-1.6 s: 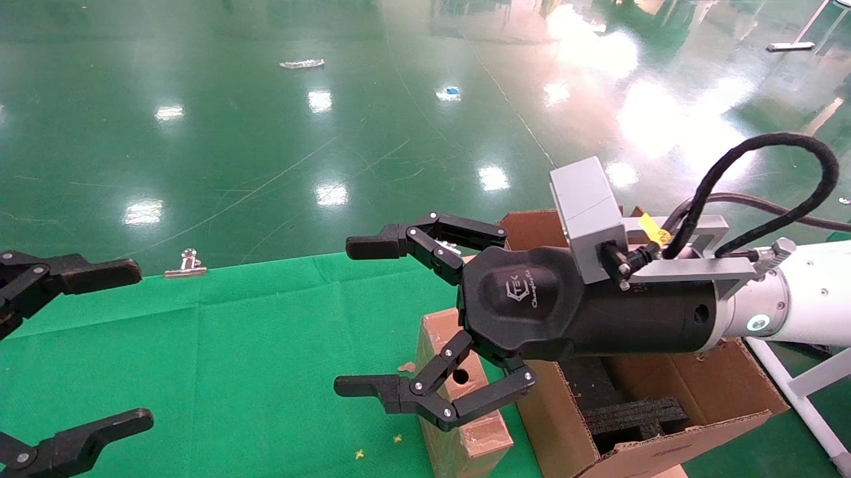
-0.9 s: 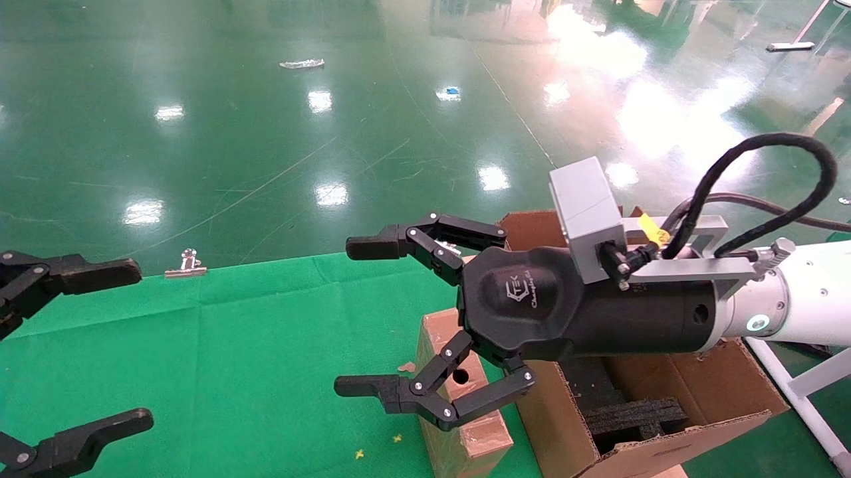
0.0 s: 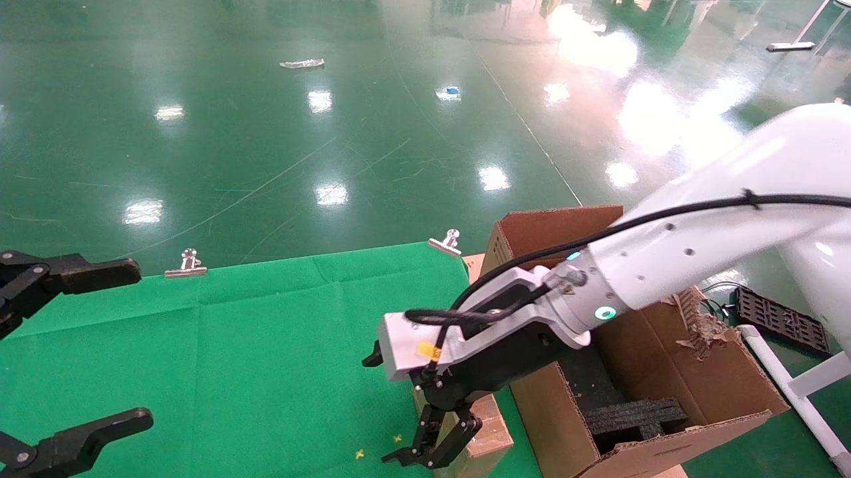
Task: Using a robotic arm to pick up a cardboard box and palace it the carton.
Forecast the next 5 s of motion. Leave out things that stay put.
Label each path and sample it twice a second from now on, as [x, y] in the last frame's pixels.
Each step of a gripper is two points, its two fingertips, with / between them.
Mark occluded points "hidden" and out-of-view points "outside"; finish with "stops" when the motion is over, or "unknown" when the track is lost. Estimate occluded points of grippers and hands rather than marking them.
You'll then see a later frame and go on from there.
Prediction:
small brown cardboard box: [460, 400] [460, 400] [460, 400] [460, 400] [460, 400] [460, 400] [465, 397] [471, 396] [515, 293] [586, 121] [678, 246]
robot's left gripper: outside/[30, 336] outside/[30, 336] outside/[30, 336] outside/[30, 336] outside/[30, 336] outside/[30, 336] outside/[33, 337] [54, 460]/[49, 347] [71, 422]/[67, 370] [74, 400]/[73, 388] [74, 398]/[74, 389]
robot's right gripper: [385, 468]/[368, 389] [427, 430]/[404, 358] [480, 399]/[455, 334] [485, 395]/[474, 330] [448, 391]/[477, 344] [441, 408]/[474, 367] [453, 421]/[484, 381] [464, 416]/[485, 389] [464, 307]/[474, 298] [583, 169]/[592, 164] [670, 244]/[680, 241]

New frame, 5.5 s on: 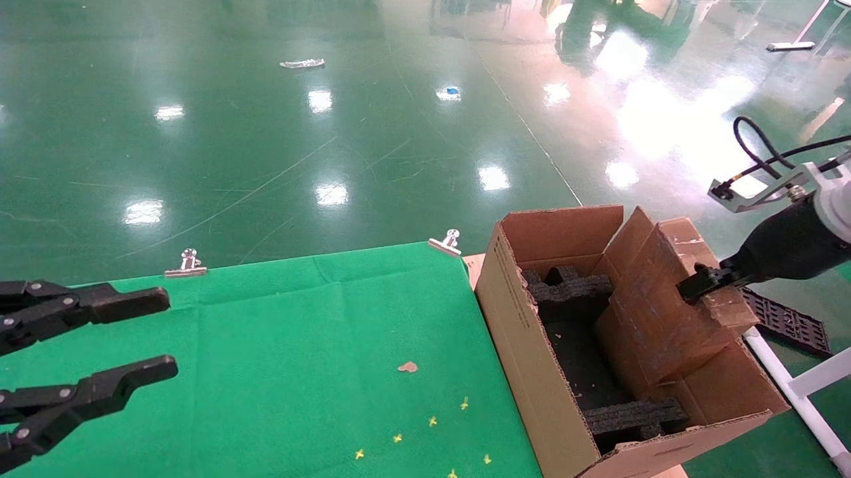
small brown cardboard box: [681, 303] [663, 326] [648, 339] [640, 343] [641, 345] [638, 349] [616, 357] stops
robot's left gripper: [72, 416]/[70, 375] [58, 454]/[52, 350] outside/[34, 338] stops
robot's right gripper: [680, 299]/[690, 297] [668, 327]/[677, 325] [649, 344]/[658, 342] [639, 352]/[648, 350] [643, 353]/[653, 350] [636, 349]/[658, 343] [620, 297]/[655, 286] [615, 199]/[656, 183] [559, 200]/[593, 179] [464, 238]/[490, 209] [398, 277]/[417, 232]

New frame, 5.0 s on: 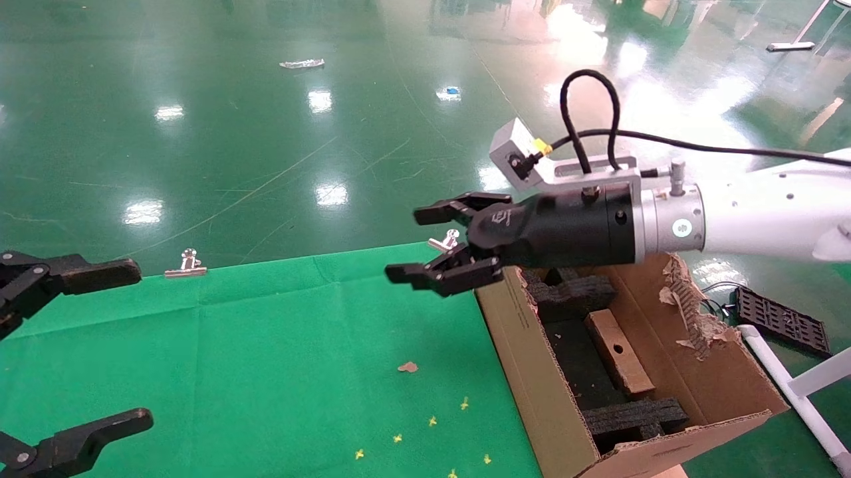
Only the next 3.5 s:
robot's right gripper: [398, 277]/[417, 232] [361, 334]/[372, 256] [355, 398]/[357, 284] [355, 392]/[358, 282] stops

